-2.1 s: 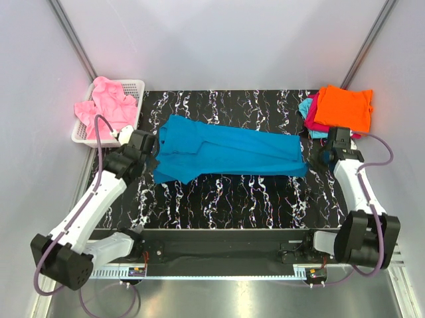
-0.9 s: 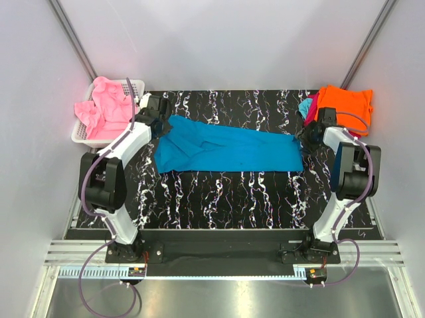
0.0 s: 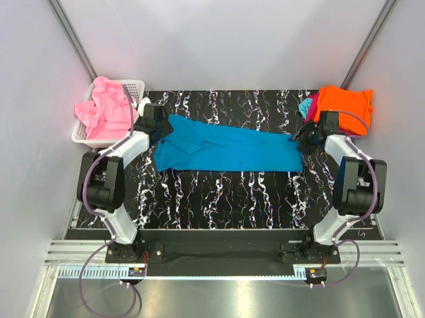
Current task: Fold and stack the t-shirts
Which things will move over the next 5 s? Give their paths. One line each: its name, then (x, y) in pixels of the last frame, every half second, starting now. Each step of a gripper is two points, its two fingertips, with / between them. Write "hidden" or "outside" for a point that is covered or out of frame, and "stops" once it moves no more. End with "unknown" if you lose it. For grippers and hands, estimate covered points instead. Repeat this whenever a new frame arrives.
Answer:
blue t-shirt: (223, 148) (223, 148) (223, 148) (223, 148) (223, 148) (223, 148) (223, 148) (223, 148) (223, 152) (224, 157) (224, 162)
robot's left gripper: (161, 134)/(169, 129) (187, 148)/(194, 145) (186, 156)/(193, 153) (191, 149)/(191, 149) (193, 137)/(193, 137) (194, 131)/(201, 128) (187, 146)/(195, 144) (183, 159)/(191, 156) (172, 151)/(180, 147) (174, 136)/(184, 130) (190, 118)/(198, 112)
robot's right gripper: (289, 140)/(296, 148) (283, 147)/(291, 154) (283, 148)/(290, 155) (283, 148)/(290, 155) (283, 148)/(290, 155) (282, 145)/(289, 152) (278, 140)/(285, 146) (272, 141)/(280, 145) (274, 154)/(282, 160) (259, 181)/(266, 186) (244, 195)/(252, 199)

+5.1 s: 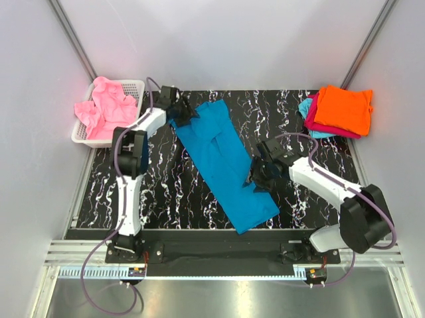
blue t-shirt: (224, 164) (225, 164) (225, 164) (224, 163) (222, 163) (221, 161) (223, 158) (223, 158) (224, 158) (229, 155) (230, 157)
robot's left gripper: (190, 122)/(198, 116) (177, 111)/(188, 105) (211, 158)/(221, 155) (223, 178)/(233, 176) (216, 187)/(227, 186) (202, 188)/(214, 188) (211, 183)/(222, 185) (220, 200)/(232, 202) (224, 203)/(236, 205) (217, 206)/(230, 208) (220, 213)/(233, 216)
robot's right gripper: (244, 186)/(253, 190) (230, 146)/(241, 148) (219, 126)/(226, 128) (213, 131)/(217, 134) (217, 127)/(222, 130) (228, 122)/(233, 126) (231, 121)/(236, 124) (229, 112)/(234, 115) (218, 127)/(225, 126) (228, 124)/(237, 120) (228, 123)/(240, 118)

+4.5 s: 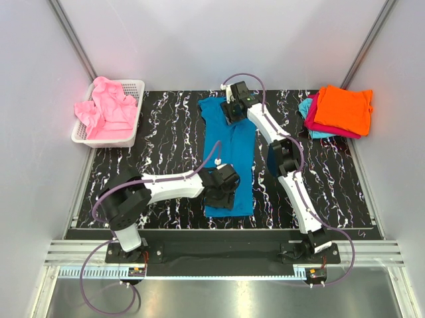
robot's left gripper: (217, 207)/(230, 209) (221, 213)/(234, 216) (221, 216)/(234, 219) (217, 210)/(230, 213) (202, 201)/(218, 202) (193, 213)/(208, 209) (210, 212)/(222, 207) (208, 214)/(220, 207) (205, 215)/(210, 212) (209, 215)/(213, 213) (209, 214)/(209, 214)
robot's right gripper: (228, 124)/(237, 120) (228, 123)/(240, 118) (227, 123)/(240, 118) (230, 120)/(245, 114) (255, 123)/(275, 119) (266, 166)/(283, 168) (258, 196)/(272, 199) (255, 203)/(265, 208) (253, 206)/(259, 210) (251, 210)/(254, 212) (254, 213)/(254, 213)

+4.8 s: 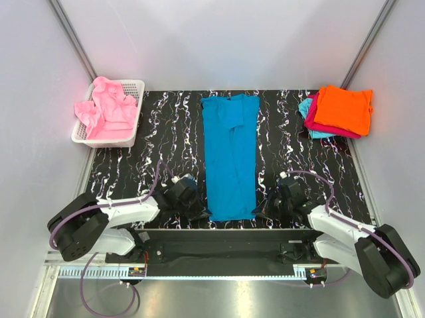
blue t-shirt: (230, 156) (229, 161) (228, 160) (227, 146) (228, 140) (228, 138) (228, 138) (228, 138) (228, 138) (230, 134) (230, 134)
robot's left gripper: (211, 214)/(211, 214) (207, 220)/(207, 220) (203, 218)/(203, 218) (198, 177)/(198, 177) (208, 136)/(208, 136) (193, 137)/(202, 134) (198, 152)/(203, 151) (216, 138)/(216, 138) (218, 143)/(218, 143) (219, 137)/(219, 137) (218, 127)/(218, 127)
robot's right gripper: (253, 213)/(253, 213) (253, 217)/(253, 217) (252, 209)/(252, 209) (249, 174)/(249, 174) (250, 136)/(250, 136) (251, 125)/(259, 126) (258, 144)/(263, 145) (244, 136)/(246, 136) (242, 140)/(244, 140) (239, 149)/(241, 149) (240, 130)/(242, 130)

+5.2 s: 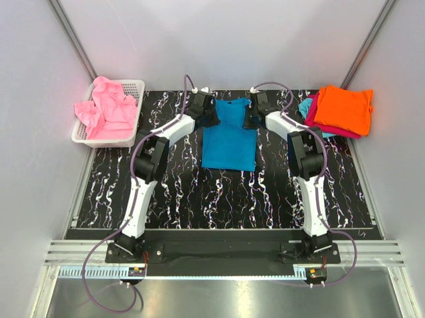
blue t-shirt: (230, 134) (230, 134) (230, 134) (230, 134) (230, 134) (230, 134) (231, 136) (233, 148) (226, 160) (223, 159) (223, 152)
robot's left gripper: (218, 122)/(218, 122) (199, 128)/(201, 128) (196, 164)/(201, 162) (203, 171)/(208, 169) (197, 167)/(203, 165) (203, 163)/(207, 161) (206, 163)/(206, 163) (204, 175)/(204, 175) (193, 188)/(193, 188) (189, 179)/(189, 179) (190, 147)/(190, 147)
robot's right gripper: (245, 127)/(246, 127) (261, 120)/(270, 121) (260, 157)/(268, 160) (251, 164)/(258, 167) (249, 162)/(255, 164) (248, 161)/(254, 164) (250, 167)/(251, 168) (247, 185)/(247, 185) (252, 193)/(252, 193) (254, 174)/(254, 174) (254, 138)/(254, 138)

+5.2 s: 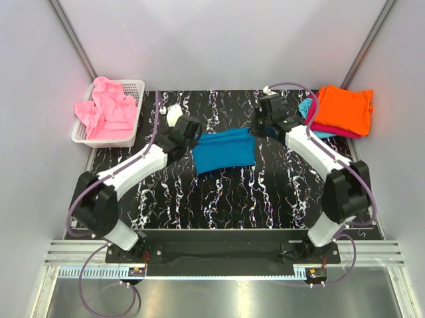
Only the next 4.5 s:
blue t-shirt: (224, 150) (226, 142) (228, 134) (228, 135) (227, 137) (226, 142) (221, 158) (217, 172) (214, 174) (213, 174)
robot's left gripper: (188, 140)/(188, 140) (189, 124)/(192, 124) (178, 125)/(188, 122) (196, 114)/(206, 112) (208, 137)/(217, 135) (207, 155)/(215, 153) (193, 174)/(201, 172) (182, 188)/(191, 186) (187, 183)/(196, 182) (197, 181)/(206, 180)
robot's right gripper: (251, 131)/(251, 131) (247, 120)/(247, 120) (251, 114)/(256, 115) (248, 115)/(252, 116) (236, 134)/(239, 134) (233, 147)/(235, 147) (228, 173)/(229, 174) (247, 180)/(248, 181) (240, 176)/(241, 177) (230, 193)/(230, 193)

